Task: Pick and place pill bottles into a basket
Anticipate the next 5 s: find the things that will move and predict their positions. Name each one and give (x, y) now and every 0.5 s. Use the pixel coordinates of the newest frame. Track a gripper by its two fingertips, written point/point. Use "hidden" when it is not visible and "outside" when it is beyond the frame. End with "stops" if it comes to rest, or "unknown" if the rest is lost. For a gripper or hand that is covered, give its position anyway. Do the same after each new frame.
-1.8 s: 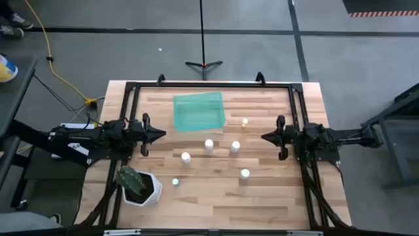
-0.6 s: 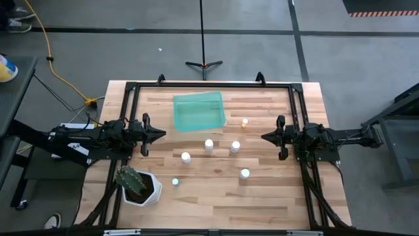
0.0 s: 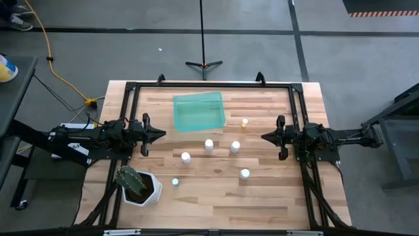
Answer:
robot's right gripper: (261, 137)/(261, 137) (261, 137)/(261, 137) (261, 137)/(261, 137) (262, 132)/(262, 132) (263, 126)/(263, 126) (264, 124)/(264, 124) (268, 109)/(270, 106) (252, 112)/(258, 105) (244, 118)/(250, 112) (239, 122)/(245, 115) (239, 123)/(246, 115)

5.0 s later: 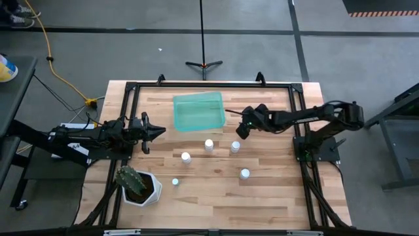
small yellow pill bottle: hidden hidden hidden (244, 123) hidden hidden hidden hidden (226, 107) (223, 112) (220, 117)
robot's right gripper: (239, 123)/(246, 115) (241, 124)/(249, 116) (241, 124)/(249, 116) (241, 124)/(248, 117) (242, 123)/(247, 118) (243, 122)/(246, 120) (240, 121)/(242, 119) (228, 115)/(230, 113) (221, 105)/(223, 102) (213, 117)/(216, 114) (215, 119)/(217, 116)

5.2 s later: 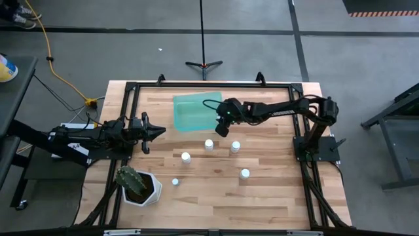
robot's right gripper: (216, 120)/(218, 116) (215, 119)/(217, 115) (216, 120)/(218, 116) (216, 120)/(219, 114) (213, 118)/(217, 112) (229, 137)/(231, 129) (235, 147)/(237, 135) (234, 148)/(236, 137) (232, 150)/(234, 140) stops

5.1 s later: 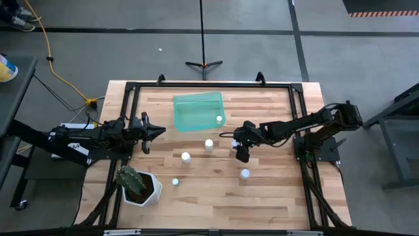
white pill bottle: (235, 146) (231, 142) (221, 126) (215, 106) (214, 102) (215, 106) hidden hidden (216, 111) stops
robot's right gripper: (232, 148)/(234, 141) (229, 144)/(231, 138) (216, 128)/(218, 122) (213, 102)/(217, 96) (210, 101)/(214, 96) (211, 108)/(214, 103) (212, 111)/(216, 106) (210, 106)/(214, 99) (223, 133)/(225, 125) (237, 168)/(237, 158) (244, 180)/(243, 167)

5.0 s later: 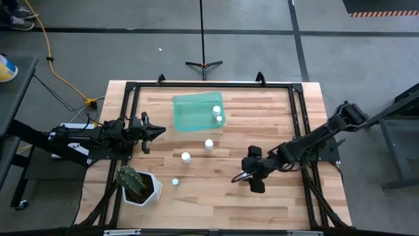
white pill bottle: (244, 174) (244, 174) (244, 174) (238, 170) (223, 145) (214, 109) (212, 96) hidden hidden hidden (215, 102)
robot's right gripper: (244, 180)/(243, 167) (244, 181)/(243, 168) (244, 179)/(243, 170) (240, 178)/(240, 171) (219, 149)/(220, 143) (213, 103)/(215, 98) (210, 93)/(213, 88) (211, 95)/(213, 90) (211, 101)/(214, 96) (212, 103)/(215, 96) (205, 92)/(209, 83)

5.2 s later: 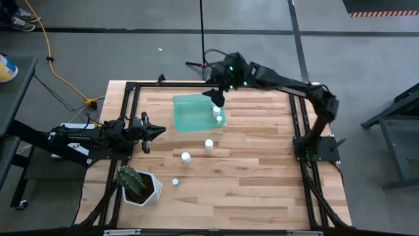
robot's left gripper: (165, 127)/(166, 130) (165, 127)/(166, 130) (165, 127)/(166, 130) (165, 126)/(165, 128) (160, 115)/(161, 124) (169, 106)/(171, 120) (182, 108)/(185, 119) (201, 119)/(204, 130) (197, 133)/(200, 147) (190, 144)/(191, 158) (187, 149)/(187, 163)
robot's right gripper: (204, 94)/(206, 84) (227, 117)/(231, 107) (256, 122)/(257, 114) (258, 127)/(259, 123) (258, 128)/(258, 124) (258, 131)/(258, 126) (262, 130)/(262, 129) (263, 125)/(263, 123) stops

